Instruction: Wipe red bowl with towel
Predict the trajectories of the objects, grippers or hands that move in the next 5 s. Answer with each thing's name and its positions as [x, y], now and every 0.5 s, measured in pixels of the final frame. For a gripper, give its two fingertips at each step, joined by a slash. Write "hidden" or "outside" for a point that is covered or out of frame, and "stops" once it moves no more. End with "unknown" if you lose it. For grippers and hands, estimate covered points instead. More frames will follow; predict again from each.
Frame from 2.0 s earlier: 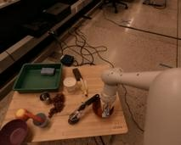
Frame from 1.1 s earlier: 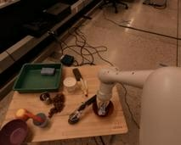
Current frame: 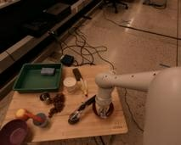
small gray towel: [103, 114] [106, 113] [107, 111] [105, 112] [104, 114] [102, 115] [106, 116] [107, 113] [104, 110] [100, 110] [100, 113]
robot's right gripper: [99, 113]/[101, 113] [102, 112]/[104, 111] [104, 109]/[105, 108] [101, 106]/[102, 106] [97, 106]/[98, 106] [99, 111]/[100, 111] [102, 113]/[104, 113] [105, 111]/[106, 111] [101, 107]/[102, 107] [97, 106]/[98, 106] [95, 110]/[96, 110]

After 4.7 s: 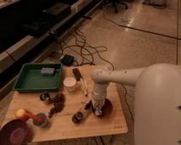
small gray towel: [99, 110] [101, 115] [105, 116] [107, 114] [105, 111] [102, 109] [98, 112] [99, 115] [103, 115] [105, 113] [104, 110]
red bowl: [102, 108] [102, 108] [102, 109] [102, 109] [102, 109] [102, 108] [101, 108] [100, 110] [100, 112] [101, 111] [103, 108]
robot's right gripper: [95, 108]/[96, 107] [96, 111]/[97, 111] [101, 113]/[102, 113] [103, 111]/[105, 111] [102, 107]/[103, 107] [98, 106]/[99, 105] [94, 109]/[95, 108] [95, 116]/[96, 115] [99, 114]/[101, 113] [102, 110]/[103, 110] [101, 107]/[102, 106]

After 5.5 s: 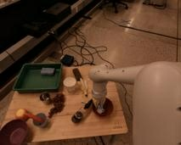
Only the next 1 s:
small gray towel: [101, 109] [103, 112] [105, 116]
robot's right gripper: [97, 105]/[98, 105] [95, 110]/[96, 110] [100, 114]/[101, 113]

